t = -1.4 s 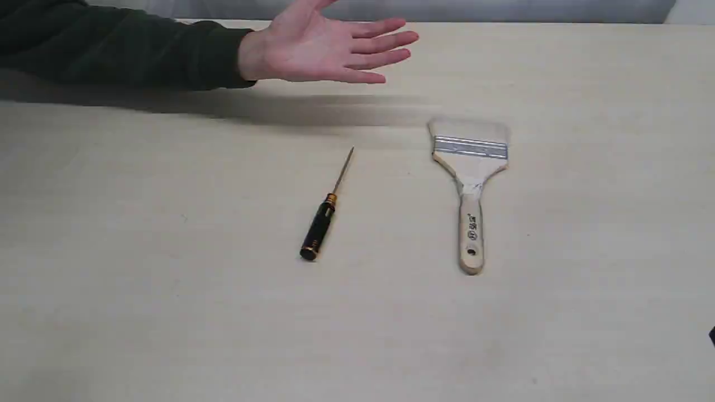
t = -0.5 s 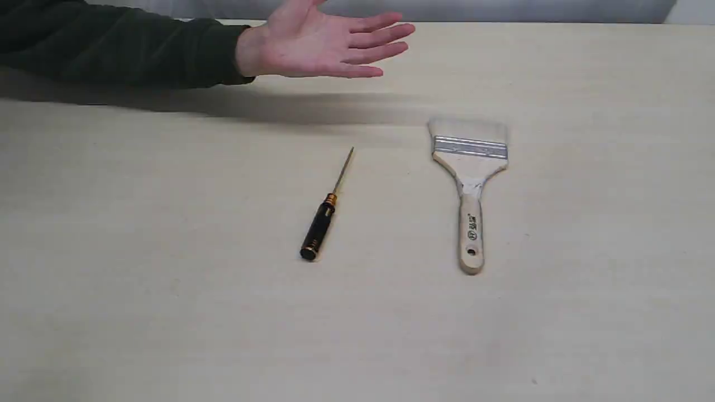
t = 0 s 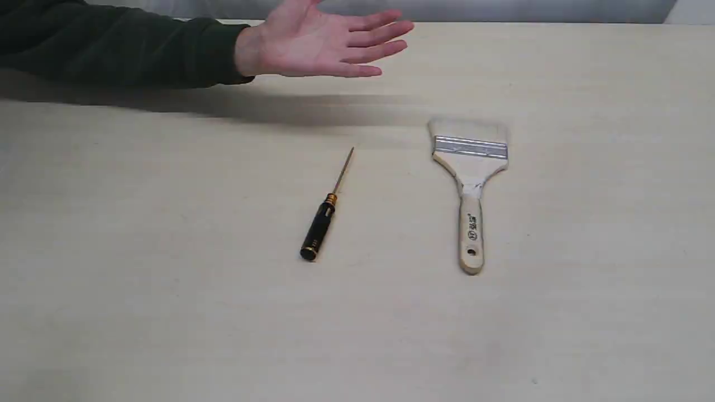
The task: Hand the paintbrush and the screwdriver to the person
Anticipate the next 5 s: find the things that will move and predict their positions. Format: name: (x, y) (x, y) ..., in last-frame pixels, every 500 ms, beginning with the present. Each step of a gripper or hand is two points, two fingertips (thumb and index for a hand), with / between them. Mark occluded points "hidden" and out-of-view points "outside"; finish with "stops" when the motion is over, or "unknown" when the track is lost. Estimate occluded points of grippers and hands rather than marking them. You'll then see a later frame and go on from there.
person's hand: (333, 0)/(402, 13) (333, 0)/(401, 9) (332, 0)/(401, 5) stops
robot's right gripper: outside outside outside (672, 10)/(678, 10) (535, 93)/(539, 91) (462, 120)/(501, 117) (449, 161)/(486, 160) (448, 182)/(484, 181) (450, 189)/(486, 189) (450, 198)/(486, 199) (461, 197)/(485, 196)

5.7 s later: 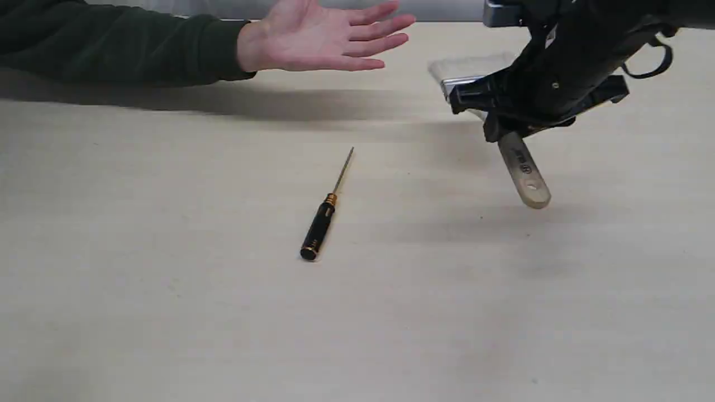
wide paintbrush with wooden handle: (498, 118) (486, 49) (418, 19) (369, 10) (362, 13) (356, 20) hidden hidden hidden hidden hidden
person's hand: (331, 0)/(399, 3) (331, 0)/(398, 4) (332, 0)/(400, 5) (334, 0)/(402, 5) (335, 0)/(401, 1) (335, 0)/(395, 0) outside outside outside outside (339, 0)/(404, 17)
robot's right gripper: (487, 133)/(513, 131) (464, 47)/(493, 45) (400, 4)/(427, 3) (341, 20)/(365, 18) (339, 21)/(371, 17) outside (398, 56)/(447, 46) (346, 168)/(392, 154) (326, 190)/(366, 183) (313, 215)/(352, 210) (307, 211)/(346, 208)

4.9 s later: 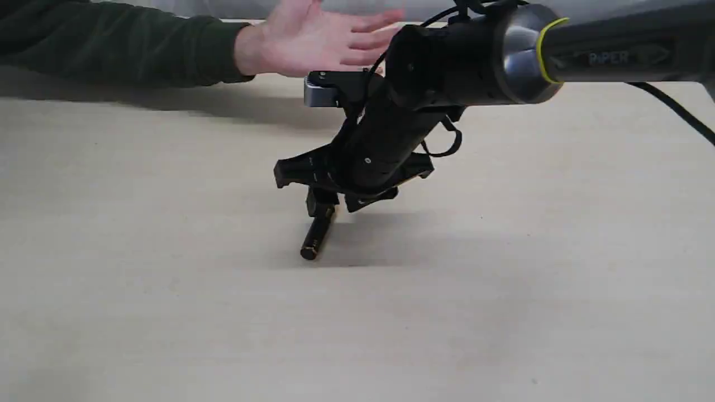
black and gold screwdriver: (326, 210) (328, 209) (341, 207) (357, 210) (333, 170) (294, 113) (332, 13) (334, 10) (346, 15) (346, 18) (346, 22)
person's hand: (336, 0)/(404, 13) (348, 0)/(404, 29) (344, 0)/(402, 28) (343, 0)/(400, 26) (341, 0)/(399, 27) (339, 0)/(397, 29) (336, 0)/(398, 28) (336, 0)/(398, 23) stops
robot's right gripper: (307, 211)/(346, 208) (306, 222)/(344, 220) (334, 227)/(363, 223) (365, 232)/(381, 226) (324, 244)/(340, 235) (293, 151)/(311, 140) (330, 24)/(350, 20) (327, 30)/(345, 26) (339, 40)/(357, 36) (336, 37)/(378, 29) (352, 2)/outside

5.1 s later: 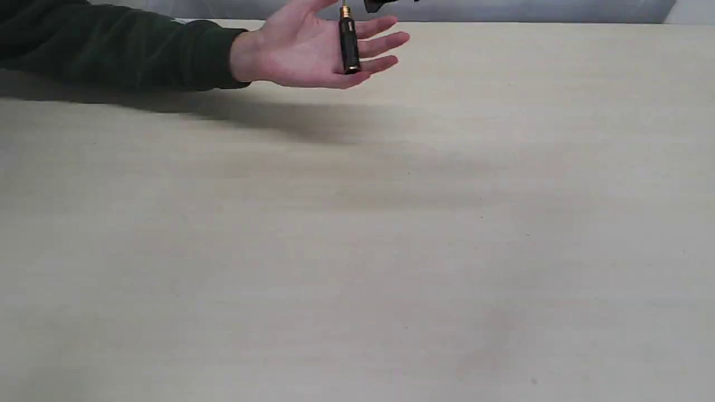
black and gold screwdriver: (346, 22) (344, 16) (341, 9) hidden hidden hidden hidden hidden hidden hidden hidden
person's hand: (340, 0)/(398, 19) (334, 0)/(390, 15) (307, 0)/(338, 0) (192, 0)/(209, 0) outside (0, 229)/(3, 247) outside outside outside outside outside
robot's right gripper: (362, 5)/outside (458, 27)/(484, 24) (629, 97)/(634, 97) outside outside (651, 251)/(655, 249) (650, 252)/(654, 249) (650, 252)/(655, 249) (654, 249)/(658, 246) outside (713, 243)/outside

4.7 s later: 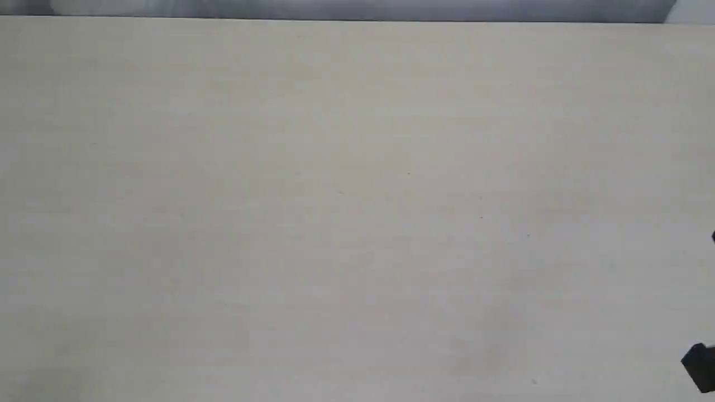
robot's right gripper: outside (713, 245)/outside outside outside outside outside stops

